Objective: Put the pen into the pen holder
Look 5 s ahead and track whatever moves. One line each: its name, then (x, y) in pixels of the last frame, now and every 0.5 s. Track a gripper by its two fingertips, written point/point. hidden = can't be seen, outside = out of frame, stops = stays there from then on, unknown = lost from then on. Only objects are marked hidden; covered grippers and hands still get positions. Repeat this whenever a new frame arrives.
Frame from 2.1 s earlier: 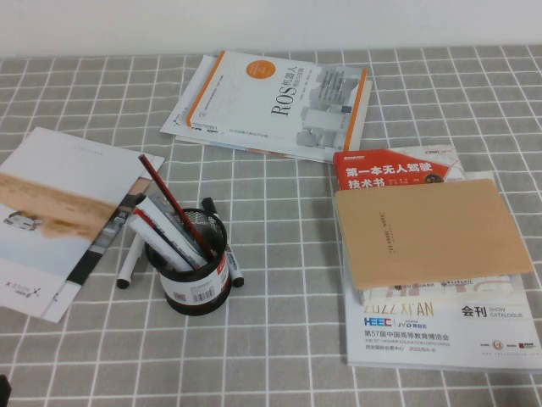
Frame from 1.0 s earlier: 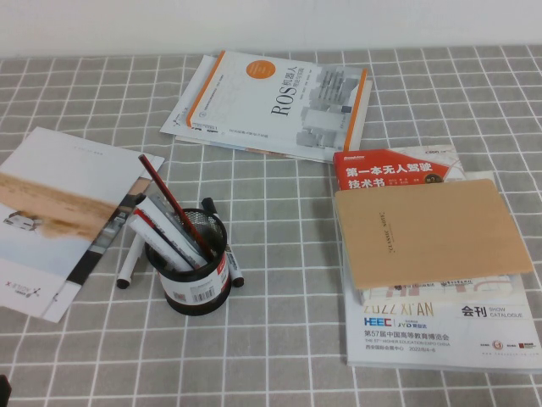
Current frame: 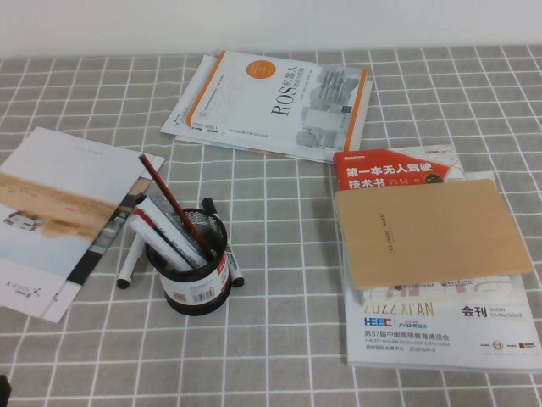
white marker with black cap: (224, 242) (224, 242) (224, 242) (224, 242) (224, 242) (224, 242) (224, 242) (224, 242) (224, 242) (224, 242) (247, 227)
robot's right gripper: outside outside (471, 52)/(471, 52) (384, 107)/(384, 107) (287, 132)/(287, 132) (234, 141)/(237, 139) (205, 163)/(225, 154) (202, 183)/(222, 175) (207, 200)/(227, 192) (204, 207)/(224, 199) (216, 202)/(221, 200)

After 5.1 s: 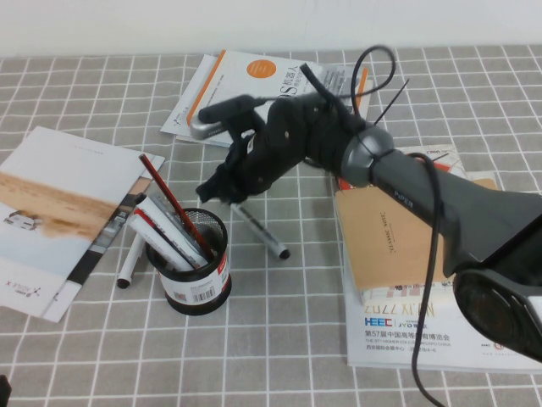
white marker with black cap: (252, 223) (237, 198) (221, 173) (204, 158) (180, 180) (178, 198) (182, 216) (183, 223) stops
robot's right gripper: (223, 195)/(229, 192) (256, 123)/(263, 121) (295, 40)/(302, 39) (165, 93)/(170, 86) (147, 118)/(151, 112) (143, 142)/(155, 126) (140, 111)/(141, 109) (258, 101)/(258, 101) (445, 204)/(445, 204) outside outside

